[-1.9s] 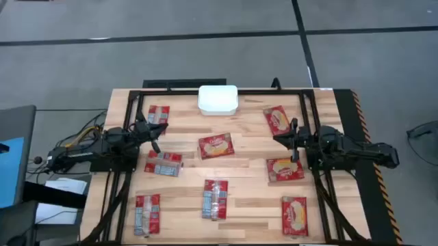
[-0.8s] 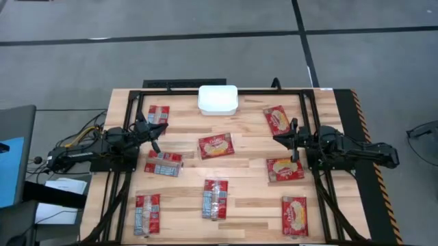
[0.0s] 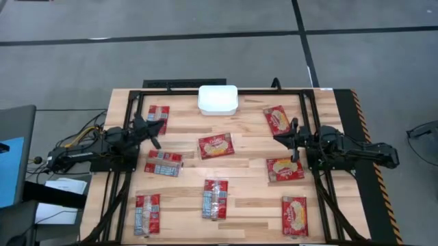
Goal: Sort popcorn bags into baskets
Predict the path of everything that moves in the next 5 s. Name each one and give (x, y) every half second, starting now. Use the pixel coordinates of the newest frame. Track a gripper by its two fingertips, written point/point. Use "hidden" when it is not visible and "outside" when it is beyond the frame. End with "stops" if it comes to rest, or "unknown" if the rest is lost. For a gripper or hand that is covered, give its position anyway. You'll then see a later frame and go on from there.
red popcorn bag: (157, 120) (157, 120) (157, 120) (157, 120) (157, 119) (157, 118) (156, 117) (168, 120) (177, 130) (181, 142) (184, 145)
robot's left gripper: (165, 120)/(165, 120) (153, 109)/(153, 109) (153, 110)/(158, 114) (162, 115)/(169, 123) (163, 126)/(169, 134) (154, 127)/(161, 133) (158, 132)/(159, 133) (175, 123)/(175, 123) (179, 116)/(179, 116) (178, 129)/(179, 131) (188, 144)/(190, 157)
robot's right gripper: (274, 138)/(274, 135) (275, 126)/(276, 124) (284, 111)/(285, 110) (276, 112)/(280, 109) (271, 115)/(278, 112) (264, 118)/(270, 115) (260, 120)/(266, 117) (250, 123)/(254, 119) (230, 132)/(234, 126) (215, 130)/(220, 123) (221, 128)/(226, 121)

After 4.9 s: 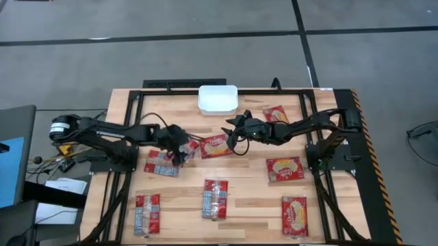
red popcorn bag: (183, 146) (185, 139) (185, 135) (188, 137) (199, 146) (201, 159) (202, 163) (203, 167) (203, 167) (200, 165) (198, 163)
red popcorn bag: (216, 146) (218, 146) (219, 146) (219, 146) (219, 146) (221, 145) (225, 144) (229, 143) stops
robot's left gripper: (187, 143)/(189, 155) (185, 143)/(189, 154) (186, 147)/(186, 148) (190, 136)/(190, 136) (195, 133)/(195, 133) (195, 133)/(195, 133) (186, 151)/(187, 159) (189, 157)/(189, 162) (193, 143)/(193, 143) (194, 147)/(194, 149) (200, 165)/(196, 178)
robot's right gripper: (221, 128)/(226, 121) (221, 129)/(226, 122) (221, 129)/(226, 123) (217, 132)/(220, 125) (220, 139)/(221, 130) (212, 142)/(214, 133) (218, 134)/(222, 126) (218, 138)/(221, 129) stops

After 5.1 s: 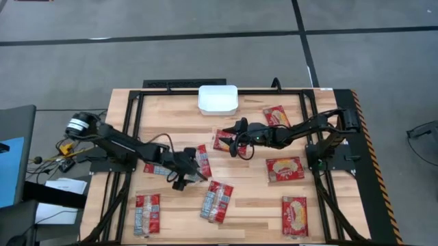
red popcorn bag: (198, 163) (204, 156) (206, 151) (199, 150) (194, 150) (195, 149) (196, 148) (196, 148) (197, 146) (198, 145) (206, 140)
robot's left gripper: (200, 168)/(196, 181) (200, 165)/(199, 173) (198, 164)/(198, 164) (193, 150)/(193, 150) (190, 148)/(190, 148) (198, 158)/(197, 166) (195, 161)/(195, 163) (197, 161)/(197, 161) (199, 157)/(199, 157) (201, 156)/(201, 156) (194, 138)/(195, 144)
robot's right gripper: (219, 139)/(223, 131) (219, 140)/(222, 132) (219, 142)/(222, 133) (218, 153)/(219, 143) (205, 154)/(207, 144) (215, 142)/(218, 134) (216, 141)/(219, 134) (214, 154)/(216, 148) (208, 161)/(208, 150) (204, 152)/(204, 147) (213, 145)/(213, 144)

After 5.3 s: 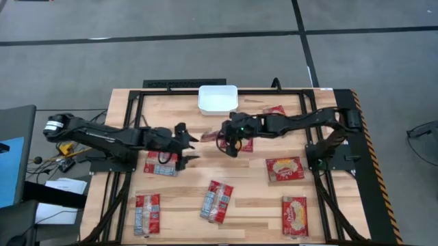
red popcorn bag: (214, 136) (214, 140) (210, 134) (202, 124) (200, 119) (203, 121) (214, 125) (220, 127) (221, 127) (220, 115) (216, 90)
robot's left gripper: (200, 140)/(200, 155) (210, 137)/(210, 144) (209, 134)/(209, 134) (193, 123)/(193, 123) (190, 120)/(190, 120) (194, 120)/(194, 120) (196, 122)/(197, 127) (204, 120)/(205, 127) (215, 123)/(214, 128) (212, 105)/(212, 105) (212, 89)/(212, 89)
robot's right gripper: (218, 138)/(218, 137) (218, 145)/(218, 143) (218, 137)/(220, 131) (233, 127)/(234, 120) (216, 124)/(218, 116) (215, 122)/(215, 121) (228, 125)/(228, 124) (231, 127)/(231, 127) (231, 128)/(231, 127) (232, 124)/(234, 118) (232, 125)/(236, 117)

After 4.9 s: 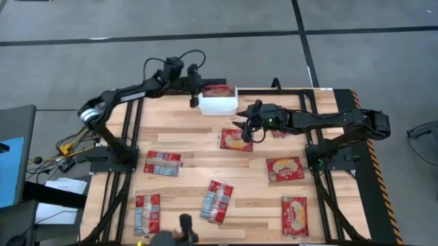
robot's left gripper: (211, 88)/(211, 88) (210, 86)/(210, 86) (210, 87)/(210, 88) (207, 83)/(208, 87) (209, 82)/(211, 88) (206, 74)/(208, 81) (199, 101)/(200, 107) (201, 122)/(201, 125) (202, 130)/(202, 133) (200, 128)/(201, 130) (200, 128)/(202, 134)
robot's right gripper: (232, 123)/(237, 115) (232, 127)/(235, 121) (233, 126)/(234, 122) (233, 126)/(234, 122) (233, 126)/(235, 122) (236, 126)/(238, 122) (246, 140)/(248, 136) (250, 135)/(257, 129) (248, 136)/(255, 132) (247, 140)/(248, 138) (239, 135)/(239, 135)

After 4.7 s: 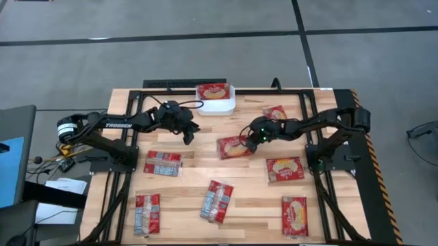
red popcorn bag: (235, 147) (229, 139) (231, 139) (229, 137) (226, 137) (222, 136) (218, 136) (218, 135) (219, 133) (220, 131) (216, 117)
robot's left gripper: (200, 126)/(201, 129) (202, 127)/(204, 136) (208, 128)/(210, 140) (216, 132)/(217, 144) (216, 139)/(216, 140) (203, 134)/(203, 134) (202, 134)/(202, 135) (204, 134)/(203, 135) (209, 127)/(209, 136) (210, 128)/(210, 129) (204, 109)/(204, 109)
robot's right gripper: (245, 140)/(245, 140) (240, 131)/(240, 131) (238, 130)/(238, 130) (237, 129)/(237, 129) (234, 133)/(235, 131) (230, 141)/(234, 128) (224, 140)/(227, 127) (222, 132)/(222, 131) (225, 131)/(225, 130) (226, 133)/(226, 132) (231, 123)/(237, 116)

